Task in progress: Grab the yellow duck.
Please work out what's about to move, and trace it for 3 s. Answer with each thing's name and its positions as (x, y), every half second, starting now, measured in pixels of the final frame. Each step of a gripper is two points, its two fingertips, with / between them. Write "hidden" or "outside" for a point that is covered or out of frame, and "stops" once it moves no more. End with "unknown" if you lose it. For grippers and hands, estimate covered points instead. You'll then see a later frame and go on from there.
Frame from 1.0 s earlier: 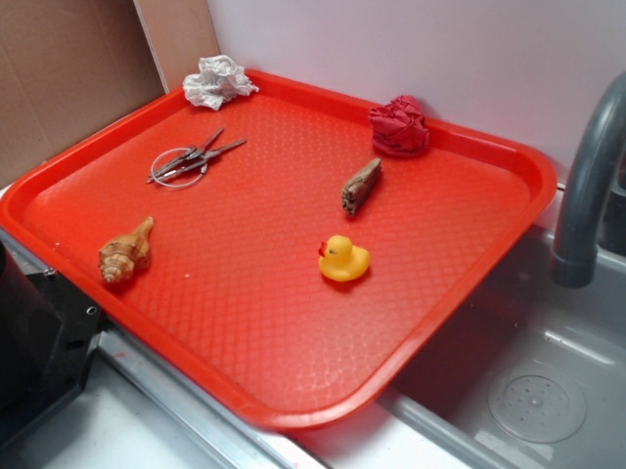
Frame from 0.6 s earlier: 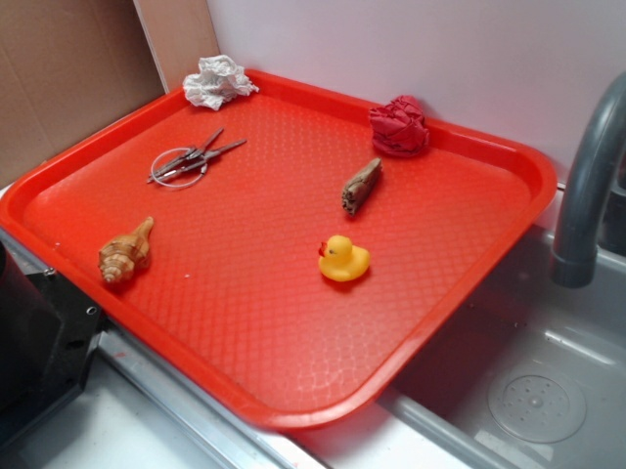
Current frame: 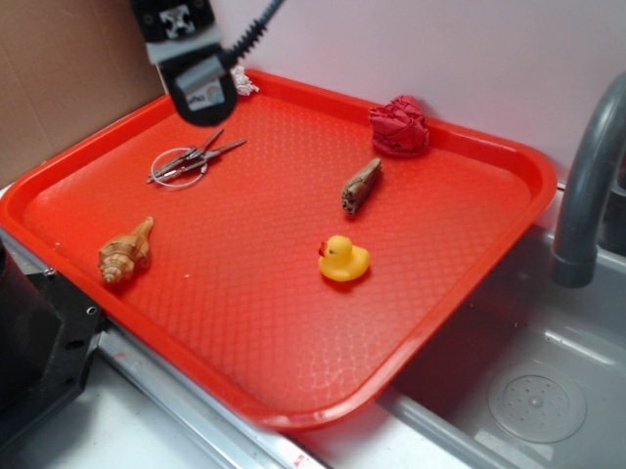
yellow rubber duck: (344, 259) (344, 259) (344, 259) (344, 259) (347, 251) (306, 248) (174, 148)
robot's right gripper: (209, 57)/(232, 108) (210, 59)/(232, 110) (305, 147)/(319, 205) (291, 221)/(290, 289) (356, 239)/(356, 294) (355, 256)/(356, 295) (224, 147)/(232, 178)

